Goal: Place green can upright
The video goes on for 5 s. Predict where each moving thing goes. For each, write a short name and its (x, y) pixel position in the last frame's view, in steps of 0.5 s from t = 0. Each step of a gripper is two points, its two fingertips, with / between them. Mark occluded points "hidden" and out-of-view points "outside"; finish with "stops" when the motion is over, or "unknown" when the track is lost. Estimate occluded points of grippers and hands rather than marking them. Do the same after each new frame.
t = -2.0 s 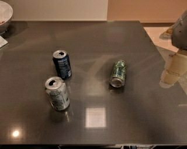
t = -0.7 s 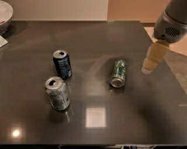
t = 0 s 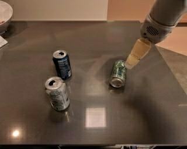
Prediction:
green can: (118, 74) (118, 74) (118, 74) (118, 74) (118, 74) (118, 74) (118, 74) (118, 74) (118, 74) (121, 74) (122, 71)
robot gripper: (128, 67)/(148, 36) (116, 66)/(147, 41) (109, 65)/(147, 47) (108, 66)/(146, 48) (104, 68)/(143, 51) (102, 69)/(143, 56) (100, 70)/(143, 61) (102, 68)/(143, 64) (105, 68)/(140, 68) (112, 70)/(134, 70) (113, 68)/(131, 66)

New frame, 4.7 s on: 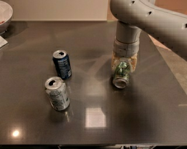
green can: (122, 74) (122, 70) (121, 66) (120, 63) (119, 60) (120, 58) (124, 56) (128, 56) (130, 57) stops
robot gripper: (114, 71)/(132, 71) (113, 66)/(131, 64) (112, 62)/(129, 56) (111, 60)/(126, 53) (111, 59)/(122, 50) (112, 56)/(120, 46) (118, 54)/(125, 44) (124, 55)/(129, 43) (126, 58)/(131, 45) (127, 59)/(132, 46) (128, 59)/(133, 46)

